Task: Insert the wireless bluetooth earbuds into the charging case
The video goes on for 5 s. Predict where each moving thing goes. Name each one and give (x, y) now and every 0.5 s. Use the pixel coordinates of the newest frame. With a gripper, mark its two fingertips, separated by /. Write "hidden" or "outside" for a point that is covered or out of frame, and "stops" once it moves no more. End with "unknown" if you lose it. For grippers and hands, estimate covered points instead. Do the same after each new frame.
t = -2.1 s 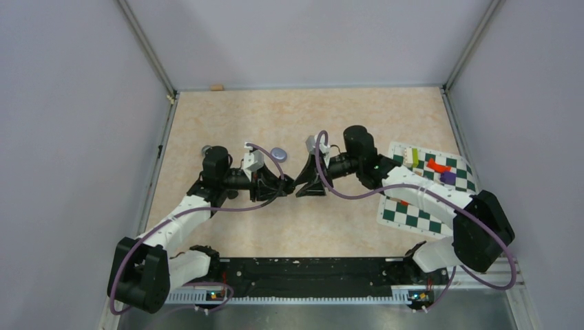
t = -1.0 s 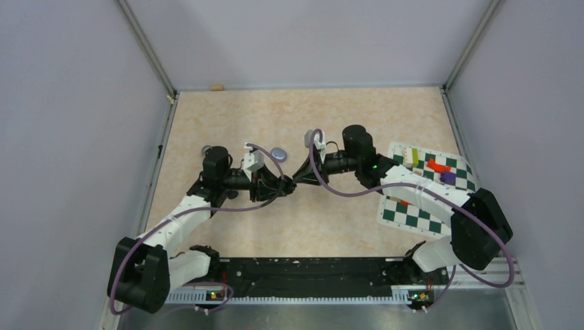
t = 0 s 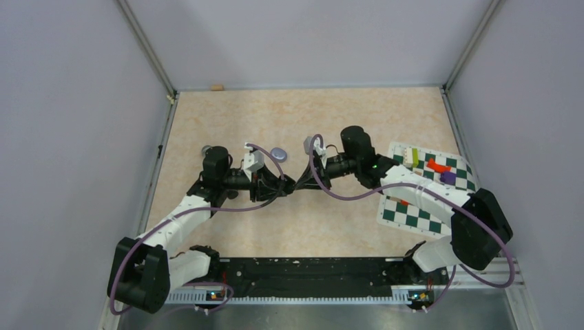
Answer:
robot's right gripper: (294, 188)/(294, 187) (291, 189)/(291, 188) (291, 190)/(291, 190) (291, 190)/(291, 187) (292, 172)/(292, 168) (291, 179)/(293, 168) (290, 183)/(292, 170) (300, 176)/(301, 155) (299, 184)/(297, 166) (291, 196)/(289, 185) (288, 190)/(288, 186)

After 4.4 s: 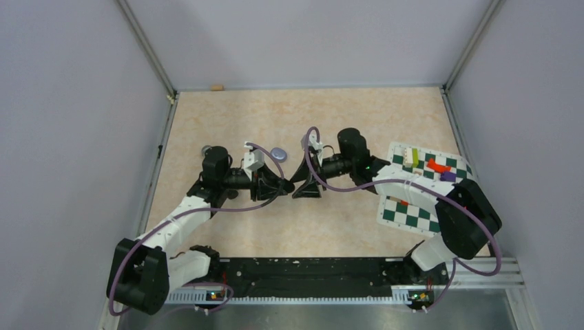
black earbud charging case: (287, 186) (285, 186) (284, 186) (285, 184) (293, 171) (304, 157) (310, 147) (313, 144) (312, 150) (311, 155) (306, 158)
robot's left gripper: (288, 185)/(288, 191) (288, 185)/(288, 192) (287, 184)/(288, 193) (287, 177)/(288, 201) (286, 174)/(288, 199) (275, 148)/(286, 171) (250, 138)/(268, 160) (239, 163)/(257, 183) (240, 166)/(258, 186) (240, 168)/(257, 188) (243, 170)/(258, 191)
robot's right gripper: (292, 195)/(289, 182) (289, 191)/(288, 185) (288, 190)/(288, 186) (290, 190)/(290, 186) (300, 176)/(300, 172) (309, 164)/(310, 160) (317, 154)/(318, 150) (320, 149)/(321, 145) (319, 156)/(320, 152) (317, 160)/(319, 157) (311, 160)/(312, 158)

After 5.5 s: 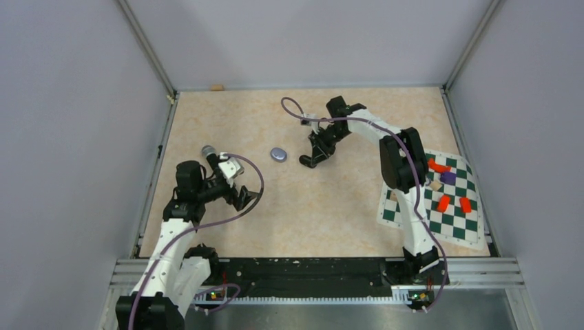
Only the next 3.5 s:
black earbud charging case: (307, 161) (307, 156) (311, 152) stops
robot's left gripper: (243, 172)/(258, 193) (244, 173)/(259, 194) (242, 172)/(257, 193) (242, 173)/(257, 193) (243, 173)/(257, 194) (243, 173)/(257, 194) (241, 172)/(256, 191) (200, 131)/(228, 141)
robot's right gripper: (312, 165)/(313, 162) (312, 161)/(314, 159) (315, 158)/(317, 155) (315, 158)/(317, 154) (315, 157)/(319, 152) (319, 146)/(323, 138) (355, 148)/(374, 129) (387, 139)/(420, 126)

